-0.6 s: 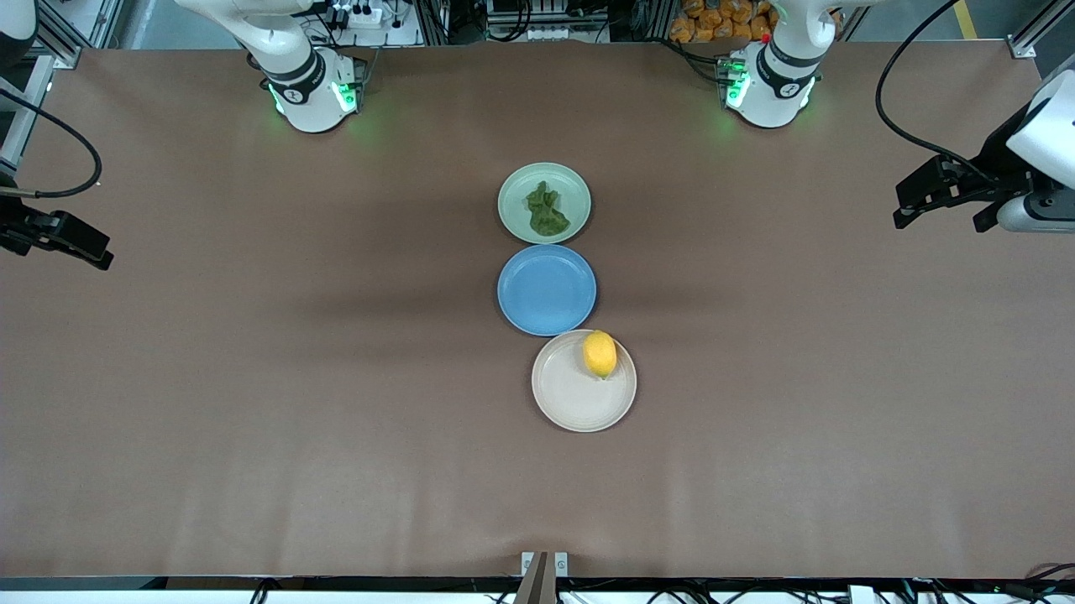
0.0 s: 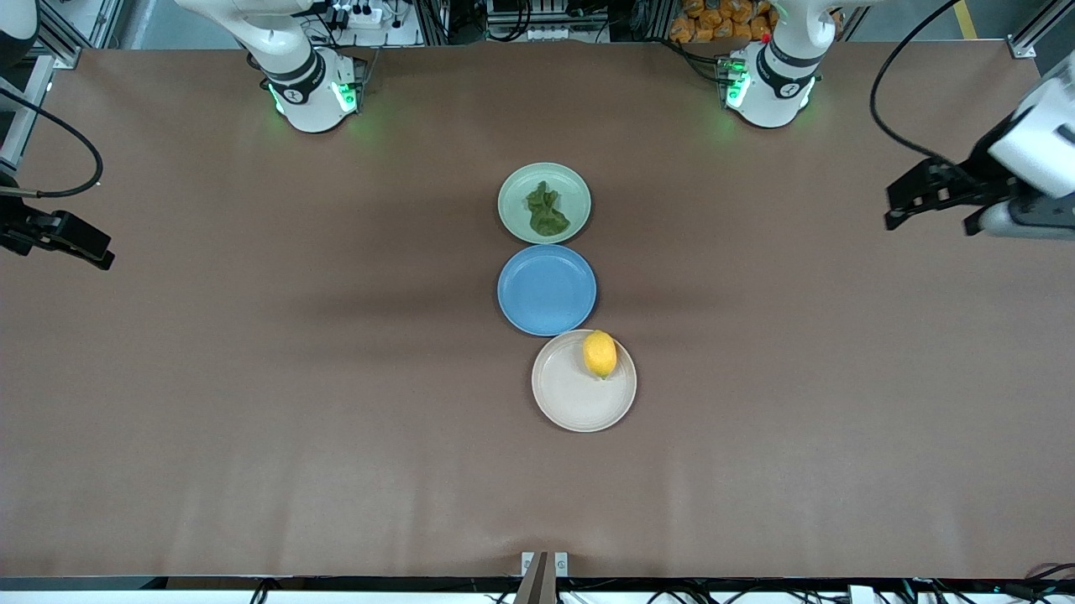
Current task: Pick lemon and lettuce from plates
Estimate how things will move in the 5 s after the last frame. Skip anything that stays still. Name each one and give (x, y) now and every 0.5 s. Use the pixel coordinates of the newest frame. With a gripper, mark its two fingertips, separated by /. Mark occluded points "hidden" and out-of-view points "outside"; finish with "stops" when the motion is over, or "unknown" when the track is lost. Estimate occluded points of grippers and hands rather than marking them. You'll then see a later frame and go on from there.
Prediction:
yellow lemon: (600, 354) (600, 354) (600, 354) (600, 354) (600, 354) hidden hidden (695, 381) (734, 386) (763, 389) (773, 389)
robot's left gripper: (887, 226)/(960, 230) (733, 297)/(794, 302) (622, 331)/(673, 333) (581, 342)/(626, 339) (578, 352)/(621, 348) (583, 354)/(613, 351) (584, 358)/(614, 354) (646, 371)/(681, 366) (715, 379)/(749, 379) (766, 385)/(798, 386) (759, 384)/(790, 385)
robot's right gripper: (34, 249)/(108, 262) (93, 251)/(165, 257) (201, 264)/(266, 265) (352, 264)/(407, 266) (446, 237)/(495, 242) (493, 222)/(538, 227) (517, 211)/(560, 216) (525, 207)/(566, 211) (525, 206)/(564, 210) (536, 212)/(553, 214) (548, 214)/(550, 214)

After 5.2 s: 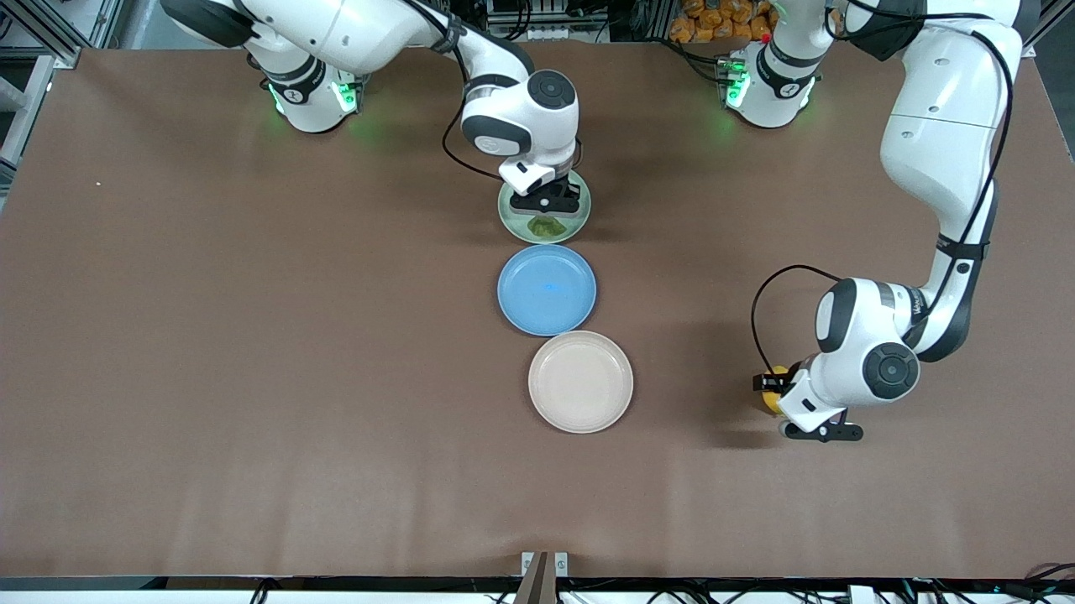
green lettuce leaf: (546, 213) (482, 233) (418, 254) (364, 276) (319, 300) (274, 324) (261, 340) (275, 348) (265, 351) stops
robot's left gripper: (762, 387)/(797, 387) (785, 396)/(836, 396) (839, 366)/(900, 364) (874, 315)/(944, 312) (903, 270)/(975, 263) (924, 240)/(998, 232) (924, 240)/(996, 232) (907, 234)/(979, 228) stops
robot's right gripper: (545, 213)/(547, 213) (513, 220)/(515, 220) (435, 236)/(438, 236) (349, 281)/(351, 281) (268, 304)/(271, 303) (241, 321)/(244, 320) (255, 339)/(257, 338) (271, 343)/(273, 343) (249, 344)/(267, 343) (212, 337)/(261, 333) (178, 329)/(234, 325)

